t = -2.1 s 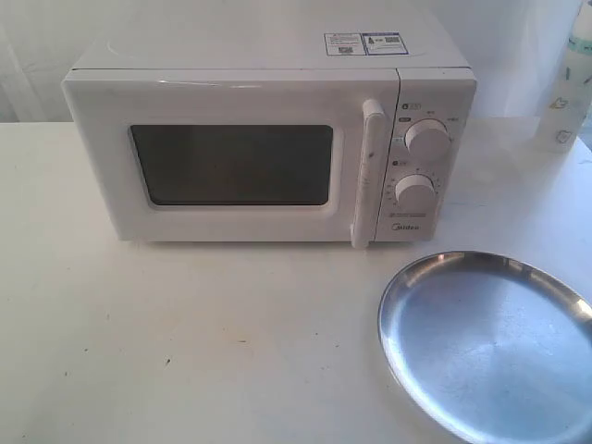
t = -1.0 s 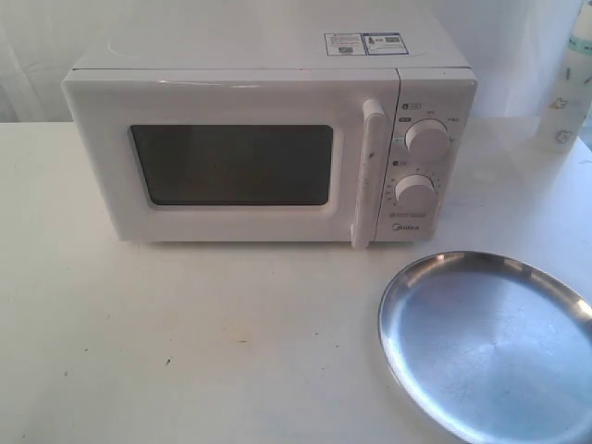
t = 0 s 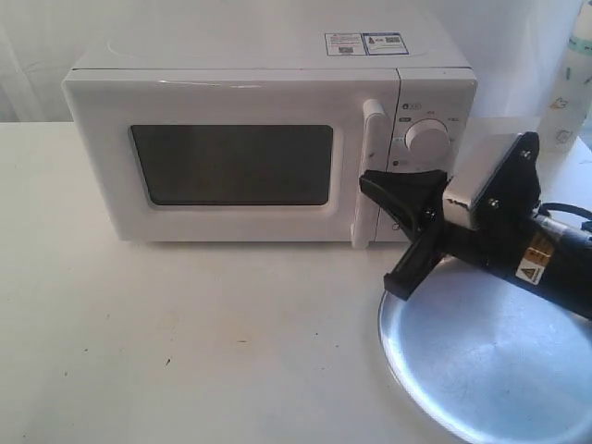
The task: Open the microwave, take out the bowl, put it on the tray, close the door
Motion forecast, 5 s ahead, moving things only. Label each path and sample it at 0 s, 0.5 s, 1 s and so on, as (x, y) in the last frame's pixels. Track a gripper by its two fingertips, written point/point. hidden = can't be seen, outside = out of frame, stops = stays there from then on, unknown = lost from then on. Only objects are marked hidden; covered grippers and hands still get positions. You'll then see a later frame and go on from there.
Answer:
robot's right gripper: (361, 181)/(362, 181) (401, 205)/(401, 205) (380, 179)/(381, 178) (351, 220)/(366, 181) (336, 217)/(352, 183) (341, 216)/(355, 182) (349, 160)/(363, 138) (349, 155)/(361, 136) (352, 156)/(359, 143) (346, 162)/(353, 146) (367, 176)/(368, 173)

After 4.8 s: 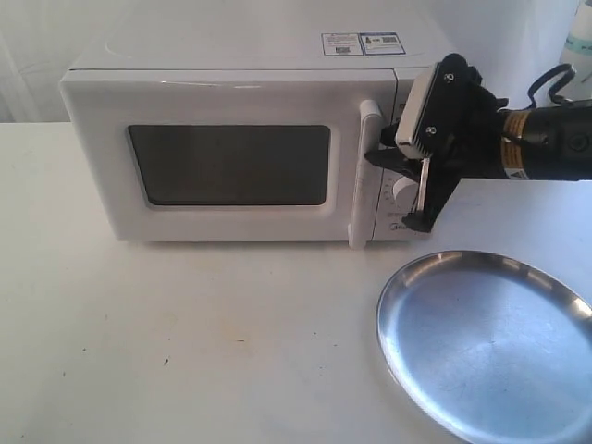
white microwave door: (236, 155) (236, 155) (236, 155) (236, 155) (236, 155) (236, 155) (235, 155) (234, 155) (233, 170) stops
robot's right gripper: (357, 172)/(363, 152) (308, 213)/(308, 212) (415, 153)/(415, 153) (381, 156)/(388, 147) (345, 159)/(369, 127) (340, 152)/(361, 128) (332, 149)/(346, 136) (332, 152)/(342, 140) (308, 199)/(313, 184) (311, 210)/(315, 197) (345, 262)/(353, 248)

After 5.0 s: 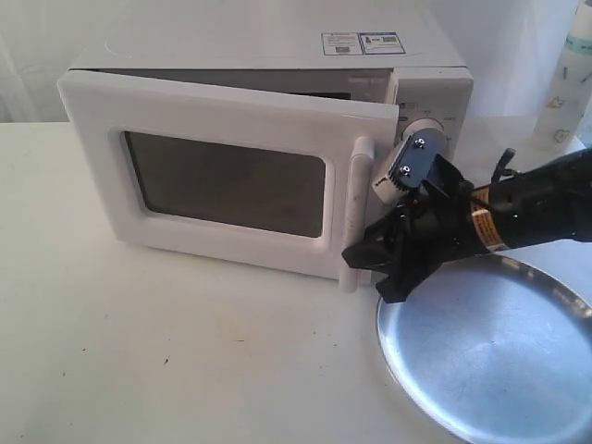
white microwave door: (233, 175) (235, 169) (236, 167) (236, 167) (236, 167) (233, 173) (103, 253) (65, 268) (60, 265) stops
cream bowl: hidden hidden hidden hidden hidden hidden (240, 154) (240, 154) (240, 154) (249, 144) (287, 161)
robot's right gripper: (345, 262)/(353, 248) (439, 215)/(439, 214) (431, 59)/(431, 59) (308, 134)/(308, 134) (410, 108)/(410, 108) (381, 140)/(381, 140) (327, 153)/(327, 153) (292, 143)/(300, 135) (196, 197)/(221, 151) (218, 184)/(239, 151) (211, 174)/(213, 171)

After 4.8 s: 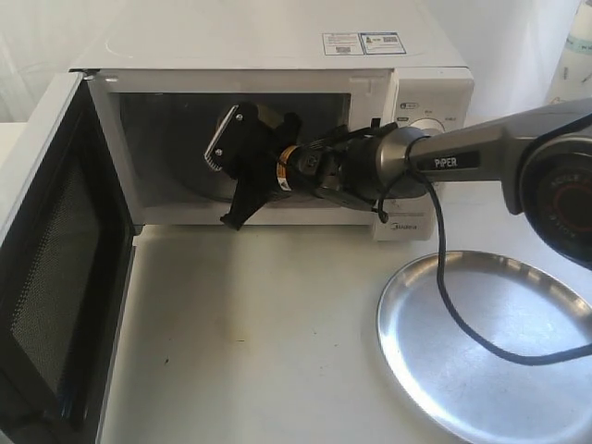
white microwave door: (60, 265) (60, 265) (60, 265) (60, 265) (60, 265) (60, 265) (60, 265) (78, 264) (99, 264) (204, 185) (237, 157)
cream bowl: (256, 137) (332, 198) (377, 234) hidden hidden (490, 268) stops
robot's right gripper: (223, 168)/(225, 165) (188, 229)/(189, 224) (422, 302)/(424, 297) (441, 284)/(444, 281) (453, 270)/(457, 266) (445, 270)/(467, 246) (304, 249)/(323, 225) outside outside (253, 169)/(253, 169) (321, 150)/(321, 149)

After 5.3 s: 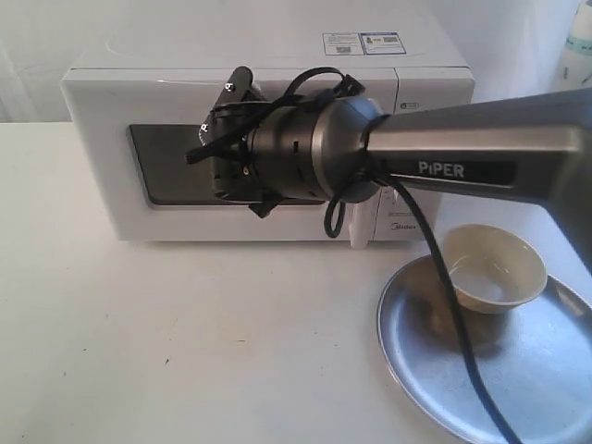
robot's right gripper: (322, 140)/(322, 140) (293, 175)/(293, 175) (266, 174)/(266, 174) (330, 179)/(330, 179) (516, 280)/(516, 280) outside outside outside stops

